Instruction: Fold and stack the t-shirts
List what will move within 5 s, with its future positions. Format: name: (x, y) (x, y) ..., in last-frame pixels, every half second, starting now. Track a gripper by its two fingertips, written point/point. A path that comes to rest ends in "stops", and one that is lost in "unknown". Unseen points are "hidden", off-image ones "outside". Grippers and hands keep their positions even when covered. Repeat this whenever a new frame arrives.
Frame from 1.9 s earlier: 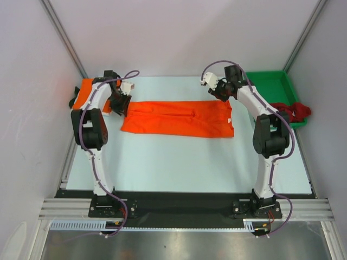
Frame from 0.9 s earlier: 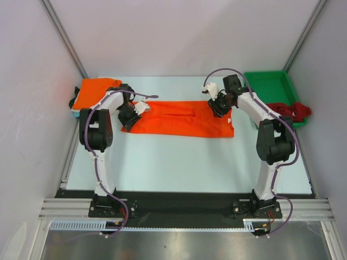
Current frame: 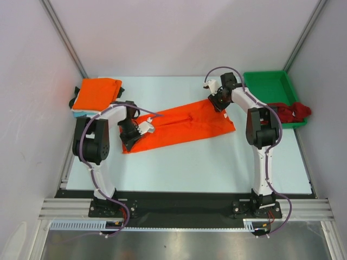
orange t-shirt: (178, 126) (174, 127) (174, 128) (174, 127) (175, 127) (175, 127) (177, 129) (179, 130) (180, 133) (182, 134) (184, 134)
robot's left gripper: (129, 151)/(129, 151) (132, 160)/(132, 160) (145, 157)/(146, 162) (143, 156)/(144, 160) (141, 166)/(142, 172) (141, 168)/(141, 168) (151, 174)/(151, 174) (165, 175)/(165, 175) (179, 174)/(179, 174) (191, 180)/(191, 180) (207, 163)/(209, 171)
robot's right gripper: (216, 111)/(219, 108) (207, 103)/(210, 100) (202, 95)/(206, 91) (207, 91)/(213, 87) (211, 112)/(217, 109) (208, 113)/(214, 111) (201, 103)/(207, 100) (200, 101)/(207, 97) (193, 97)/(199, 93) (184, 95)/(191, 91) (199, 78)/(207, 74)

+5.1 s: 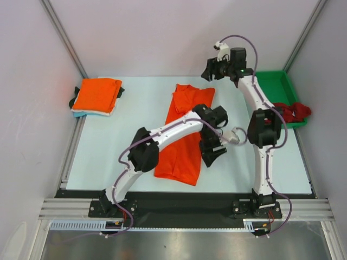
orange t-shirt: (184, 134) (184, 134) (184, 134) (184, 134) (184, 134) (181, 132) (177, 129) (170, 125) stops
robot's left gripper: (207, 157)/(209, 166) (167, 96)/(175, 101) (164, 106)/(170, 107) (167, 109)/(171, 109) (173, 112)/(173, 112) (170, 110)/(170, 110) (163, 108)/(163, 108) (150, 106)/(153, 106) (142, 108)/(153, 109) (143, 162)/(151, 157) (149, 165)/(156, 161)
robot's right gripper: (201, 77)/(210, 73) (208, 99)/(217, 98) (210, 103)/(219, 102) (206, 105)/(215, 104) (206, 106)/(215, 104) (204, 105)/(213, 104) (200, 105)/(209, 103) (198, 106)/(207, 103) (199, 113)/(207, 113) (200, 154)/(206, 157) (193, 163)/(200, 166)

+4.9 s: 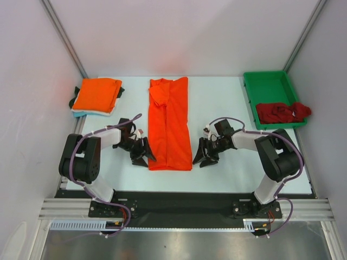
orange t-shirt: (170, 125) (170, 125) (170, 125) (169, 125) (169, 119) (168, 110) stops
robot's left gripper: (148, 166)/(156, 161) (149, 166)/(155, 163) (150, 167)/(154, 165) (152, 166)/(152, 166) (151, 149)/(151, 149) (148, 129)/(148, 129) (148, 114)/(148, 114) (138, 118)/(148, 115) (142, 134)/(151, 130) (146, 134)/(151, 132) (150, 135)/(150, 135)
robot's right gripper: (193, 163)/(200, 165) (189, 162)/(195, 164) (188, 163)/(194, 165) (189, 167)/(189, 167) (190, 155)/(190, 155) (189, 131)/(189, 131) (187, 115)/(188, 116) (195, 120)/(203, 120) (185, 135)/(191, 138) (183, 135)/(188, 137) (185, 137)/(185, 137)

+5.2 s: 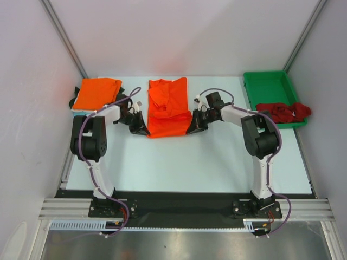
orange t-shirt: (169, 108) (172, 108) (173, 105) (173, 103) (173, 103) (173, 103) (171, 106) (158, 109) (132, 106) (123, 99) (115, 91)
robot's left gripper: (150, 134)/(150, 134) (153, 130)/(153, 130) (153, 118)/(153, 118) (142, 90)/(154, 88) (143, 105)/(152, 102) (154, 106)/(159, 103) (163, 107)/(163, 107) (141, 107)/(141, 107) (121, 98)/(121, 98) (112, 87)/(112, 87) (104, 77)/(104, 77)
robot's right gripper: (187, 133)/(187, 133) (195, 125)/(195, 125) (191, 114)/(191, 114) (185, 93)/(193, 93) (178, 98)/(184, 97) (181, 106)/(188, 107) (181, 107)/(188, 107) (198, 90)/(207, 87) (200, 94)/(209, 92) (202, 99)/(211, 97) (199, 101)/(208, 99)

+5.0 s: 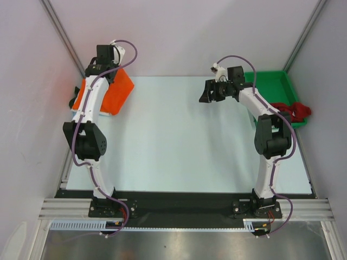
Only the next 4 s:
orange t-shirt: (115, 91) (104, 86) (98, 83) (98, 81) (98, 79) (92, 83) (90, 90) (91, 95) (91, 95)
robot's left gripper: (104, 77)/(104, 77) (93, 71)/(93, 71) (89, 69)/(89, 69) (89, 70)/(89, 70) (92, 71)/(92, 71) (84, 75)/(84, 75) (76, 82)/(76, 82) (66, 78)/(81, 85) (106, 77)/(123, 82)
robot's right gripper: (199, 101)/(208, 99) (194, 104)/(202, 101) (193, 105)/(202, 102) (193, 106)/(202, 103) (194, 107)/(202, 104) (194, 107)/(202, 103) (194, 109)/(202, 104) (192, 110)/(201, 105) (193, 105)/(206, 99)

